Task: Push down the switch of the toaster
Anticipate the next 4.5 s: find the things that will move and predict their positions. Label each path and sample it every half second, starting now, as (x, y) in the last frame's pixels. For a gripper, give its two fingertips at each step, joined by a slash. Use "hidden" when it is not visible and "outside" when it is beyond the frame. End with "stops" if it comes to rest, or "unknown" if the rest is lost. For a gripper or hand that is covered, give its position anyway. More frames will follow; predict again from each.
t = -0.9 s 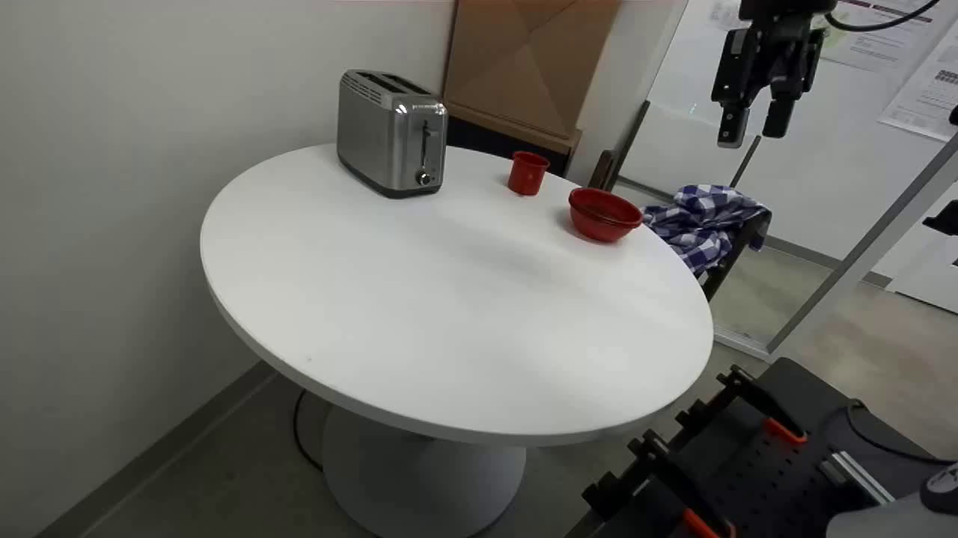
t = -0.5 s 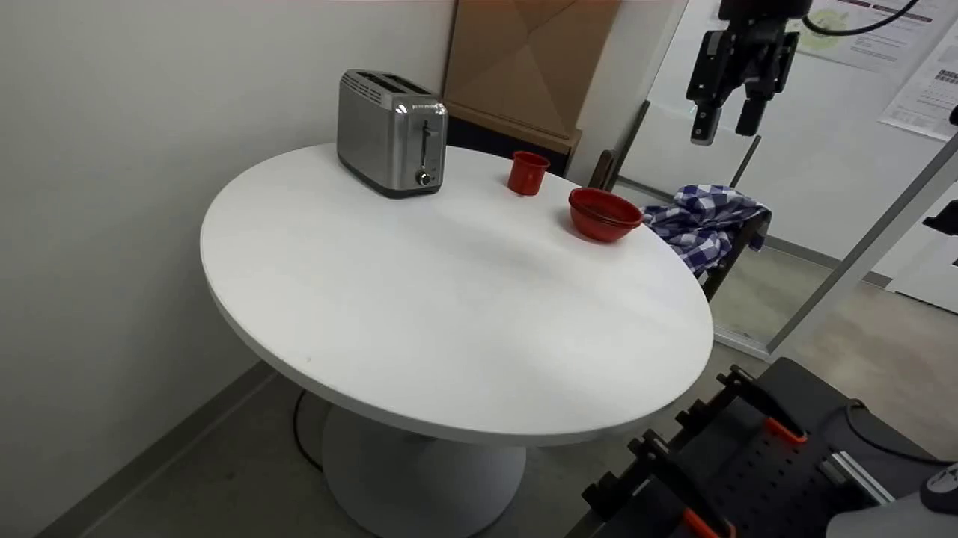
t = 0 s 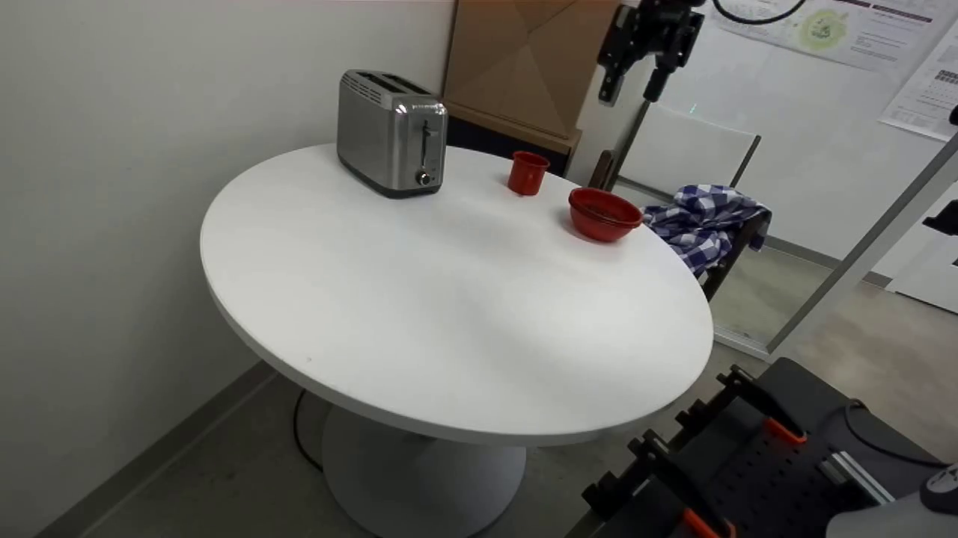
black toaster lever: (430, 131) (430, 131) (430, 131) (430, 131) (429, 133) (426, 151) (425, 164) stops
black robot gripper: (606, 103)/(651, 99) (521, 72)/(556, 71) (484, 89)/(509, 89) (451, 109)/(465, 110) (424, 128)/(430, 129) (421, 148)/(427, 149) (421, 161)/(427, 162) (422, 159)/(428, 160) (430, 134)/(465, 140) (473, 120)/(515, 128)

